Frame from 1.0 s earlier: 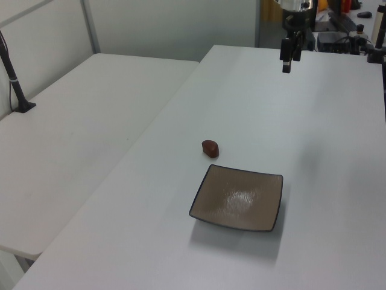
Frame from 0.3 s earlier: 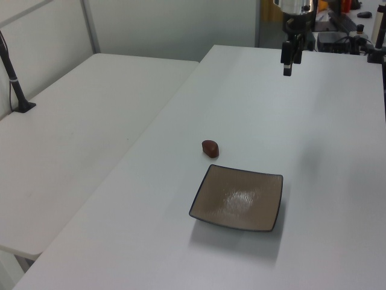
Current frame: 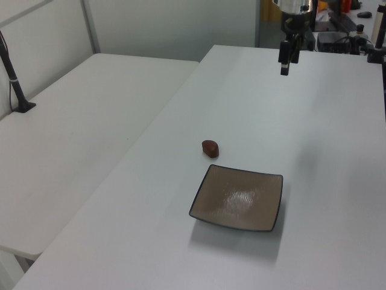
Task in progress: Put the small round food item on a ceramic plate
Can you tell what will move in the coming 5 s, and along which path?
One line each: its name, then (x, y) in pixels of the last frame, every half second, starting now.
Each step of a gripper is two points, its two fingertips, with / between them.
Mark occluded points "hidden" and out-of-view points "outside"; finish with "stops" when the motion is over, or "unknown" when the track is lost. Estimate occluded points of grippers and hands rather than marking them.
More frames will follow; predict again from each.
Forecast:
small reddish-brown food item: (210, 149) (210, 149) (210, 149) (210, 149) (210, 149) (207, 147) (201, 141) (214, 144) (236, 169) (240, 193) (243, 198)
gripper: (295, 66)/(286, 77) (271, 78)/(253, 86) (244, 106)/(221, 110) (224, 133)/(201, 137) (220, 153)/(199, 157) (211, 155)/(205, 157) (202, 146)/(199, 147) (216, 149)/(213, 150) (243, 177)/(240, 179) (251, 166)/(235, 180) (261, 151)/(247, 168)

